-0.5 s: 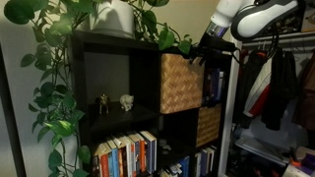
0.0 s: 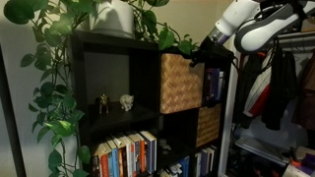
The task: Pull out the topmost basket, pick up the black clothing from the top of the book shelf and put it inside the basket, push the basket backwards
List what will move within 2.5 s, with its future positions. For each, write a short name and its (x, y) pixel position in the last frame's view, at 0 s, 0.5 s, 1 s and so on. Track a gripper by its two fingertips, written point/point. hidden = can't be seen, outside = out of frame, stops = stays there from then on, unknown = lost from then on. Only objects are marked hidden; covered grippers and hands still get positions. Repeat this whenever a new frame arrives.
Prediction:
gripper: (192, 66)/(190, 65) (191, 64)/(190, 64) (190, 65)/(190, 65) (189, 65)/(189, 65) (189, 65)/(188, 64) (189, 65)/(183, 63)

